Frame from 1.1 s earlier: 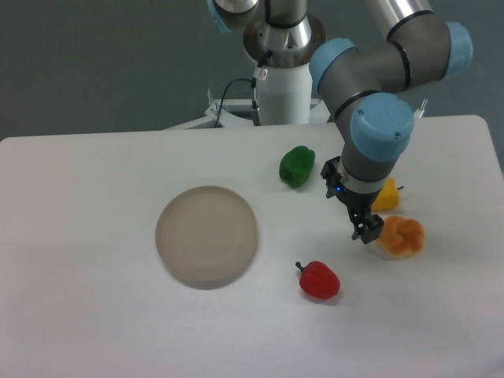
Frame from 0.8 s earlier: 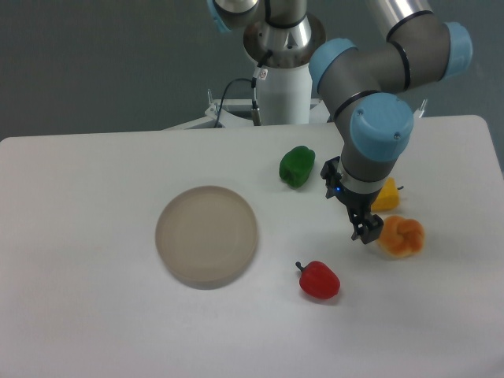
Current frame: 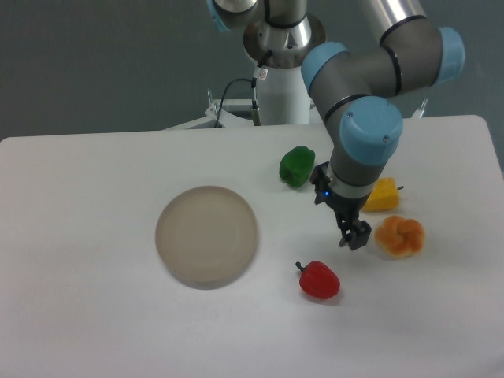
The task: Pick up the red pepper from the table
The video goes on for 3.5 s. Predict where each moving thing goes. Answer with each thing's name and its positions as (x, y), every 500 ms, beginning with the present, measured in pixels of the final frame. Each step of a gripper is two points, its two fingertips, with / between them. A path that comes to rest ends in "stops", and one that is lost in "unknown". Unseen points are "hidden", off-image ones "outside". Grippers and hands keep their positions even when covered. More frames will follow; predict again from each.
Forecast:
red bell pepper: (319, 280) (319, 280) (319, 280) (321, 277) (322, 274) (338, 241) (364, 218) (385, 200)
gripper: (341, 242)/(318, 203) (323, 278)/(315, 236) (320, 299)/(322, 259) (318, 298)/(323, 260) (319, 294)/(322, 267) (337, 259)/(334, 234) (391, 213)/(384, 189) (384, 215)/(375, 191)

